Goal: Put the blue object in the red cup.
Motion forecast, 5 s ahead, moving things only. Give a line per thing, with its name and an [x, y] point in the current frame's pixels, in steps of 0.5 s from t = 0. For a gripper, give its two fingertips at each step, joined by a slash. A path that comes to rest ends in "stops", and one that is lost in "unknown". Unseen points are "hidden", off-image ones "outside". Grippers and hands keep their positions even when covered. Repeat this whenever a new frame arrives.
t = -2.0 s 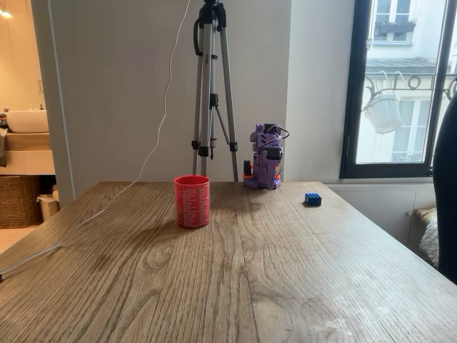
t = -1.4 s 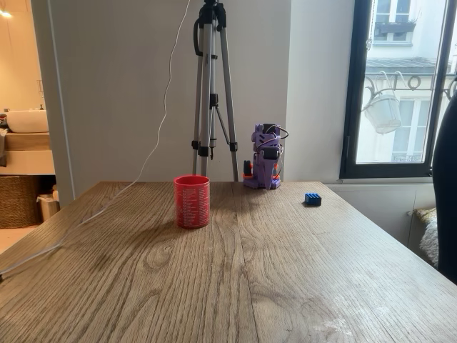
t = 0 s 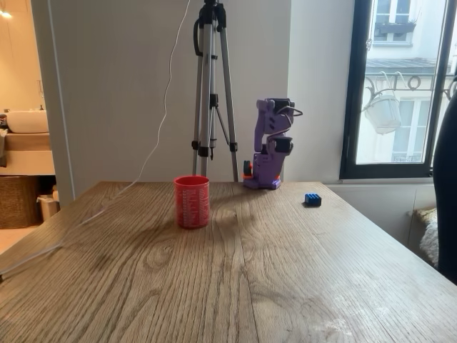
blue toy brick: [313, 200] [313, 200] [313, 200] [313, 200] [313, 200] [313, 200] [313, 200] [303, 191] [286, 175] [268, 160] [242, 162]
purple robot gripper: [273, 179]/[273, 177] [304, 186]/[303, 184] [305, 187]/[303, 185] [305, 188]/[303, 186] [310, 195]/[305, 193] [315, 202]/[307, 199] [312, 204]/[307, 200] [299, 195]/[297, 193] [280, 179]/[281, 181] [261, 163]/[266, 169] [234, 161]/[238, 169]

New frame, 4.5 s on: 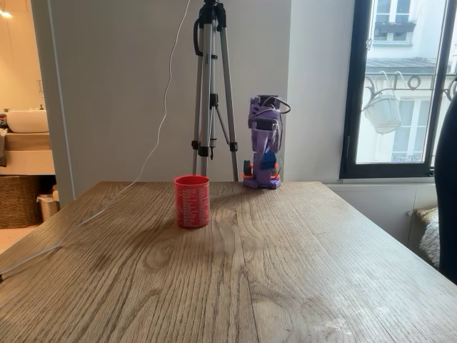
blue toy brick: [268, 160] [242, 162] [216, 163] hidden hidden hidden hidden hidden hidden hidden hidden
purple robot gripper: [261, 163]/[266, 169] [234, 161]/[238, 169] [207, 159]/[210, 170] [194, 152]/[196, 172] [192, 145]/[191, 174] [192, 155]/[192, 175] [236, 139]/[235, 152] [281, 124]/[279, 129] [297, 134]/[296, 134] [273, 182]/[272, 180] [267, 187]/[266, 185]

